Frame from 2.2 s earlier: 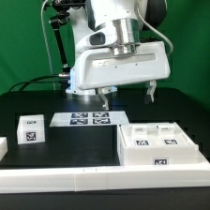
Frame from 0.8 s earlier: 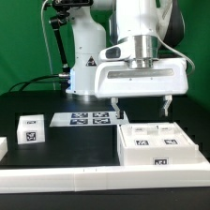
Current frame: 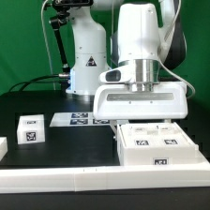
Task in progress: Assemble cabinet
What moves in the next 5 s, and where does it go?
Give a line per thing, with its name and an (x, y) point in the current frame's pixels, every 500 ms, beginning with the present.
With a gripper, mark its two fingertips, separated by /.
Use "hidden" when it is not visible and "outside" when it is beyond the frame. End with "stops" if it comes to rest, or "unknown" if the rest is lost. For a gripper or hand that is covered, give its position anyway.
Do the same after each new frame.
white cabinet body with doors: (156, 145) (156, 145) (156, 145) (155, 144) (154, 139) (154, 133) (154, 131) (155, 128) (157, 126) (156, 126) (156, 131)
gripper: (122, 140)/(159, 139) (124, 142)/(161, 141) (136, 142)/(153, 142) (144, 143)/(144, 143) (144, 139)/(144, 139) (145, 115)/(145, 115) (149, 99)/(150, 99) (149, 99)/(150, 99) (153, 93)/(153, 93) (152, 90)/(152, 90) (155, 84)/(155, 84)

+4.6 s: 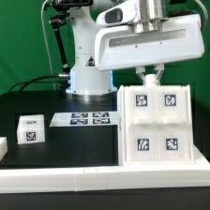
white cabinet body with doors: (156, 126) (156, 132) stops
white cabinet top block: (31, 129) (31, 129) (31, 129) (31, 129) (31, 129) (31, 129) (31, 129) (31, 129) (32, 129) (35, 129) (41, 122)
gripper: (153, 88)/(153, 88) (155, 84)/(155, 84) (142, 90)/(156, 88) (79, 100)/(117, 96) (42, 103)/(81, 100) (31, 106)/(70, 103) (5, 112)/(41, 109) (10, 118)/(44, 115) (16, 126)/(49, 122) (22, 127)/(45, 125) (25, 123)/(49, 120)

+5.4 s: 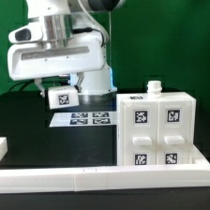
white cabinet top block: (63, 97) (92, 71) (104, 70) (135, 58) (150, 59) (153, 67) (160, 81) (161, 81) (161, 81) (157, 81) (153, 82)
gripper: (46, 100)/(71, 96) (82, 68)/(110, 66) (90, 69)/(118, 67) (116, 55)/(148, 53) (127, 59)/(161, 56) (134, 68)/(167, 66) (138, 79)/(171, 76) (139, 81)/(172, 78) (139, 81)/(172, 78) (140, 80)/(174, 78) (144, 79)/(175, 79)

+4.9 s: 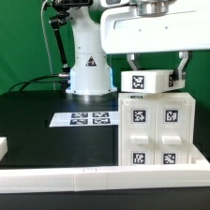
white cabinet body with doors: (156, 131) (155, 131) (154, 130) (152, 129) (149, 130) stops
gripper: (143, 79)/(175, 79) (152, 79)/(176, 79) (157, 78)/(171, 81) (165, 77)/(167, 80) (165, 72)/(166, 77) (166, 60)/(170, 62) (161, 63)/(191, 62) (152, 64)/(197, 60) (148, 66)/(198, 59) (150, 66)/(190, 58) (153, 69)/(177, 62)

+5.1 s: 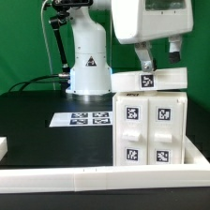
white cabinet body with doors: (149, 130) (149, 130) (149, 130) (149, 130) (149, 130) (153, 130) (153, 130) (153, 130) (153, 130) (156, 130) (157, 131)
white cabinet top block: (149, 80) (149, 80) (149, 81) (151, 81) (153, 82) (152, 82) (153, 82) (154, 81) (156, 82) (154, 81) (156, 82)
gripper: (152, 69)/(173, 62) (146, 75)/(154, 69) (145, 79)/(152, 74) (141, 79)/(155, 74) (135, 79)/(163, 75) (137, 78)/(170, 75) (139, 77)/(170, 75) (143, 77)/(167, 76) (150, 77)/(157, 78) (158, 75)/(152, 79) (161, 76)/(152, 79)

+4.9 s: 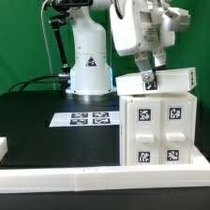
white cabinet top block: (156, 82) (157, 84) stops
gripper: (160, 76)/(151, 79) (163, 68)/(155, 71) (164, 62)/(158, 64) (155, 65)/(180, 61) (152, 69)/(194, 62) (143, 71)/(192, 63) (141, 72)/(185, 64) (147, 75)/(178, 67) (144, 79)/(167, 71) (146, 82)/(163, 76) (143, 82)/(166, 76)

